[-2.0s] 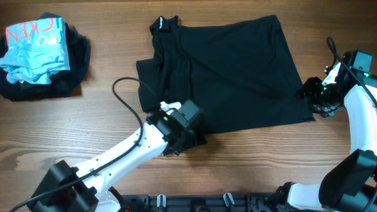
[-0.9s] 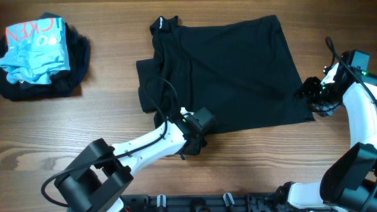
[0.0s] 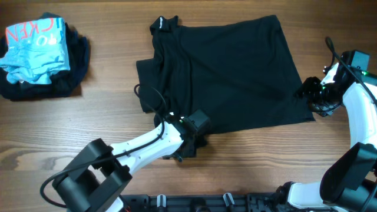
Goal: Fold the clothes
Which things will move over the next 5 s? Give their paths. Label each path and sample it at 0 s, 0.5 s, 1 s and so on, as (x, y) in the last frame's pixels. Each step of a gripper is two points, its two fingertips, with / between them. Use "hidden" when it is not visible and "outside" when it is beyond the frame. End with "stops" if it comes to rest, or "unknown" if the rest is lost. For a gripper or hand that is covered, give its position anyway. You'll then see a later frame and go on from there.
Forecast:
black t-shirt: (223, 79) (222, 80) (218, 81) (214, 77) (212, 77) (212, 77) (212, 77) (212, 77) (211, 78) (208, 79) (205, 81)
robot's left gripper: (171, 152)/(187, 152) (177, 152)/(178, 152) (161, 143)/(161, 143) (145, 122)/(145, 122) (135, 116)/(135, 116) (134, 116)/(134, 115) (134, 116)/(134, 115) (134, 116)/(134, 115) (132, 120)/(132, 120) (126, 118)/(126, 118) (126, 118)/(126, 118)
robot's right gripper: (296, 94)/(309, 105) (296, 94)/(309, 105) (295, 95)/(309, 106) (290, 108)/(304, 119) (272, 121)/(287, 130) (262, 136)/(276, 145) (263, 125)/(275, 135) (267, 125)/(270, 128) (268, 130)/(269, 130) (280, 121)/(280, 121) (285, 124)/(286, 124)

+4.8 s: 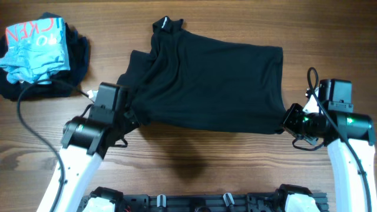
robot's left gripper: (125, 120)/(126, 119) (128, 107)/(129, 107) (136, 98)/(136, 97) (136, 85)/(142, 83) (123, 96)/(151, 92) (131, 101)/(149, 98) (119, 100)/(138, 96) (128, 91)/(129, 91) (119, 86)/(128, 85) (117, 88)/(138, 87) (125, 86)/(147, 84)
robot's right gripper: (284, 122)/(284, 123) (288, 120)/(288, 120) (286, 112)/(287, 112) (283, 106)/(284, 107) (276, 104)/(291, 113) (273, 110)/(288, 118) (273, 109)/(288, 117) (273, 109)/(288, 117) (273, 110)/(288, 118) (269, 110)/(284, 118) (267, 110)/(282, 117)

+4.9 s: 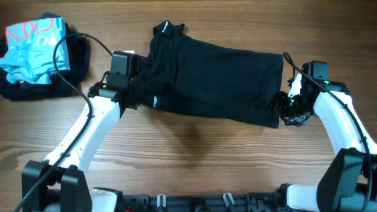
robot's left gripper: (122, 84)/(145, 82) (132, 88)/(154, 87) (133, 89)/(155, 88) (134, 88)/(157, 88) (135, 85)/(157, 84) stops
robot's right gripper: (267, 110)/(282, 117) (266, 111)/(281, 118) (266, 112)/(281, 118) (267, 113)/(282, 120) (272, 115)/(283, 121) (272, 115)/(282, 120) (271, 118)/(279, 122) (270, 116)/(276, 119) (273, 116)/(273, 116) (284, 89)/(284, 89) (276, 93)/(292, 101)

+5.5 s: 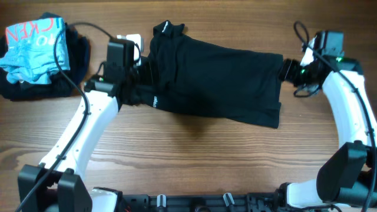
robot's left gripper: (133, 65)/(158, 64) (140, 18)/(167, 19) (150, 19)/(172, 22) (163, 28)/(180, 32) (161, 25)/(175, 28) (167, 27)/(167, 27) (156, 21)/(156, 21) (149, 29)/(149, 29) (149, 30)/(149, 30) stops
robot's right gripper: (279, 73)/(300, 81) (277, 49)/(298, 54) (269, 56)/(288, 61) (269, 56)/(288, 61) (269, 56)/(289, 61) (269, 57)/(289, 62) (270, 58)/(289, 63) (268, 61)/(285, 65) (265, 56)/(283, 61) (271, 55)/(281, 58) (276, 60)/(276, 60)

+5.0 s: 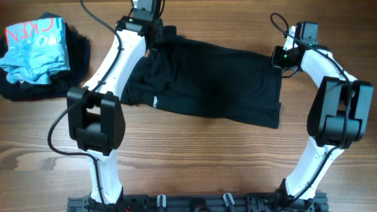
black t-shirt: (204, 80) (205, 80) (205, 79) (205, 79) (205, 79) (204, 78) (200, 82) (196, 90) (193, 92) stops
robot's left gripper: (147, 31)/(147, 31) (137, 30)/(137, 30) (144, 31)/(160, 29) (152, 36)/(168, 37) (157, 40)/(162, 41) (151, 33)/(151, 33) (132, 35)/(132, 35) (130, 55)/(130, 55) (124, 68)/(124, 68) (109, 70)/(129, 68) (93, 68)/(114, 63)
robot's right gripper: (276, 60)/(276, 60) (282, 55)/(282, 55) (282, 56)/(282, 56) (282, 55)/(282, 56) (282, 55)/(282, 55) (282, 55)/(282, 55) (280, 65)/(280, 65) (279, 77)/(280, 77) (279, 99)/(279, 99) (268, 95)/(291, 105) (270, 100)/(286, 107)

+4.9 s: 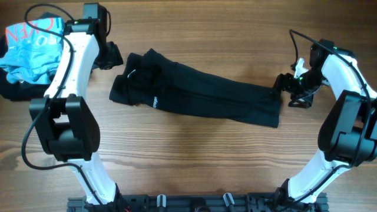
black t-shirt: (192, 92) (192, 92) (197, 91) (220, 88) (210, 86) (204, 86) stops
robot's left gripper: (93, 69)/(114, 64) (93, 66)/(115, 61) (94, 66)/(115, 60) (94, 66)/(115, 60) (94, 66)/(115, 60) (94, 64)/(116, 58) (96, 64)/(117, 58) (122, 80)/(143, 73) (140, 84)/(159, 81) (153, 79)/(167, 76) (163, 82)/(174, 82)
robot's right gripper: (271, 96)/(288, 105) (269, 103)/(279, 108) (273, 102)/(273, 102) (307, 95)/(308, 95) (263, 85)/(264, 85) (224, 85)/(240, 86) (225, 83)/(237, 85) (224, 71)/(240, 71) (227, 69)/(245, 69) stops

